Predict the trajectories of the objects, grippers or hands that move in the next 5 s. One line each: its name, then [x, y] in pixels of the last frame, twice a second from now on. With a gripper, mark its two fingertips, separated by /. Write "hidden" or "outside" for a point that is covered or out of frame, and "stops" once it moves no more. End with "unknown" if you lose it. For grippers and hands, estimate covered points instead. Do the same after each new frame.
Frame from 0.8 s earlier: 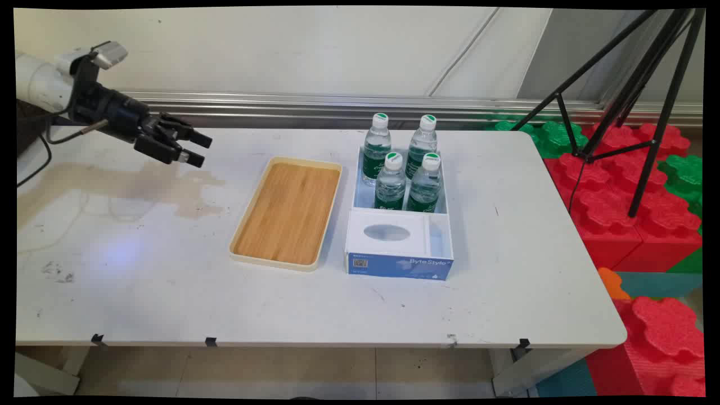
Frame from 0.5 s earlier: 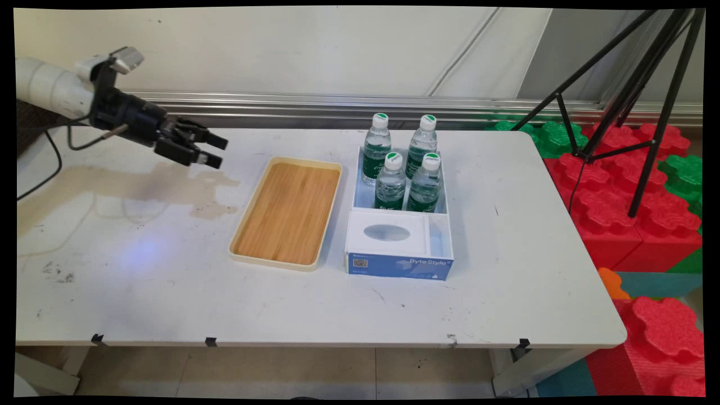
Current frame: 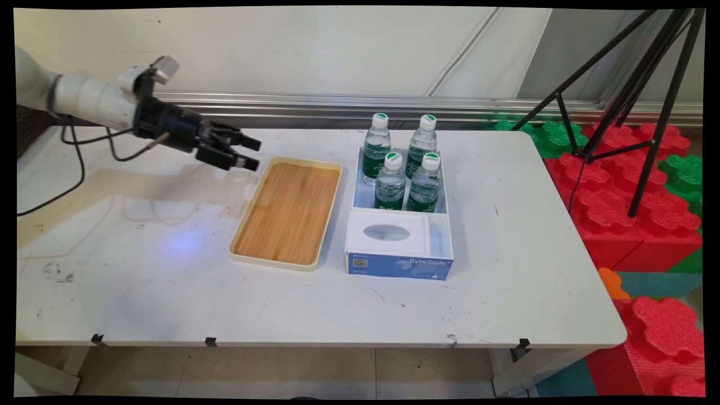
black robot gripper: [258, 165]/[260, 146] [296, 161]/[295, 140] [326, 159]/[323, 137] [345, 157]/[340, 133] [360, 155]/[354, 130] [371, 155]/[364, 130] [379, 155]/[372, 130] [384, 155]/[376, 130] [388, 152]/[380, 130] [390, 146]/[384, 127] [392, 138]/[388, 121]

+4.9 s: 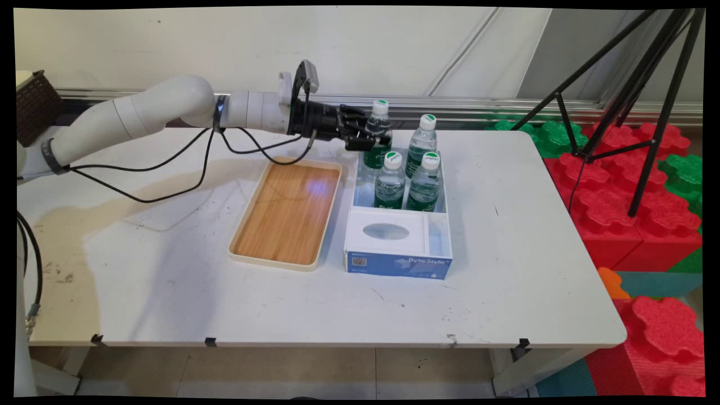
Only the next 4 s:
water bottle with green label: [377, 139] [385, 110] [370, 102] [346, 109] [330, 126] [313, 143] [308, 152] [320, 150] [322, 150]
black robot gripper: [391, 142]/[387, 125] [398, 111]/[394, 95] [381, 102]/[377, 86] [357, 109]/[353, 92] [340, 127]/[337, 110] [323, 145]/[321, 128] [318, 154]/[316, 137] [330, 151]/[326, 134] [332, 151]/[328, 135]

